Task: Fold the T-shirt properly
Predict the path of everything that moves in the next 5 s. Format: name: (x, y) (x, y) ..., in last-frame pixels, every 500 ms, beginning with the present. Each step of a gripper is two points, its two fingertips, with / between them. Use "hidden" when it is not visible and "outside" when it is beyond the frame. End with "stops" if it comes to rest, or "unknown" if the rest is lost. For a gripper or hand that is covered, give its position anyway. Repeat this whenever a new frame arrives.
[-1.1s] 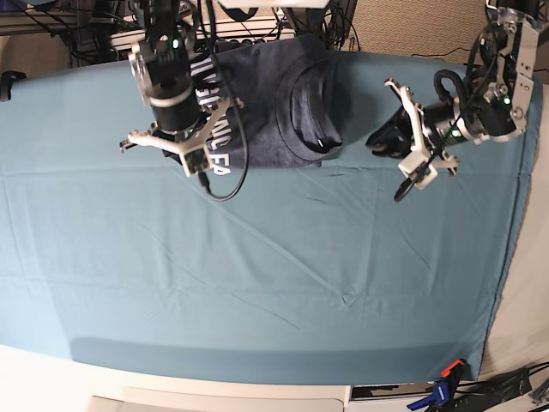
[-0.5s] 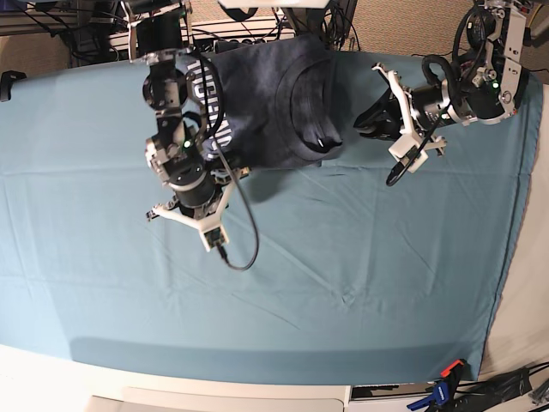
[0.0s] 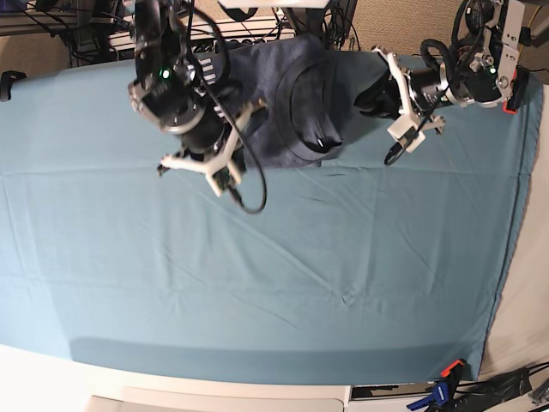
dark blue T-shirt with white lettering: (266, 106) (266, 106) (266, 106) (266, 106) (266, 107) (266, 107) (267, 116) (279, 145) (282, 142) stops
black clamp: (7, 85) (7, 85) (7, 85) (7, 85) (7, 85) (7, 85) (8, 82) (14, 71) hidden hidden hidden
left gripper: (204, 161)/(210, 159) (168, 184)/(174, 183) (199, 215)/(205, 213) (206, 217)/(212, 214) (208, 212)/(214, 209) (208, 210)/(214, 207) (214, 187)/(219, 183) (215, 167)/(219, 163) (219, 139)/(224, 135) (225, 130)/(229, 126) (225, 130)/(229, 126)
right gripper: (355, 103)/(360, 112) (354, 37)/(359, 44) (329, 29)/(333, 36) (301, 36)/(304, 43) (299, 46)/(302, 52) (300, 50)/(304, 56) (305, 76)/(309, 82) (331, 152)/(334, 158) (324, 153)/(327, 159) stops

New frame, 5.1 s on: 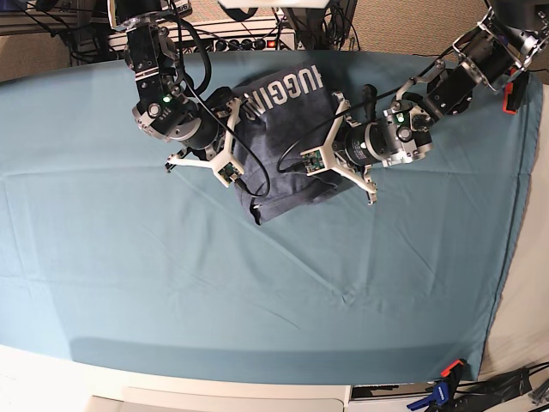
left gripper: (225, 130)/(229, 126) (225, 128)/(229, 124) (224, 113)/(228, 109) (208, 117)/(213, 113) (170, 139)/(176, 137) (126, 132)/(132, 130) (83, 124)/(88, 122) (75, 75)/(81, 73) (75, 15)/(82, 14) outside outside
right gripper: (324, 153)/(327, 159) (323, 169)/(325, 175) (318, 172)/(321, 178) (319, 172)/(321, 179) (335, 168)/(338, 177) (386, 164)/(390, 172) (437, 160)/(442, 167) outside outside outside outside

